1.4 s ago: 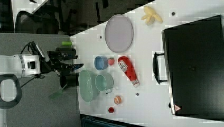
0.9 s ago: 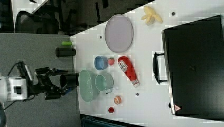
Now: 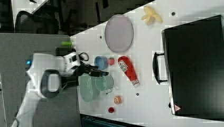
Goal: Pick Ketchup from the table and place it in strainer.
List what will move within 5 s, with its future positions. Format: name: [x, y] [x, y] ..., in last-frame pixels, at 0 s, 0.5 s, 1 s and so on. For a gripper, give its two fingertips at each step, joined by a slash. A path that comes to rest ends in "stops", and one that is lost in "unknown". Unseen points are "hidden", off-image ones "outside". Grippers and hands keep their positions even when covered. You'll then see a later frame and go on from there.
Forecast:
red ketchup bottle: [128, 71] [128, 71] [128, 71] [128, 71] [127, 70] [126, 70] [112, 70] [88, 72] [74, 82] [73, 88] [80, 87]
robot gripper: [108, 74]/[98, 67] [116, 70]/[109, 65] [125, 66]/[120, 63] [132, 68]/[127, 66] [133, 69]/[128, 67] [132, 69]/[128, 68] [118, 69]/[114, 69] [95, 70]/[90, 70] [80, 82]/[76, 82] [79, 89]/[75, 88] [82, 90]/[80, 90]

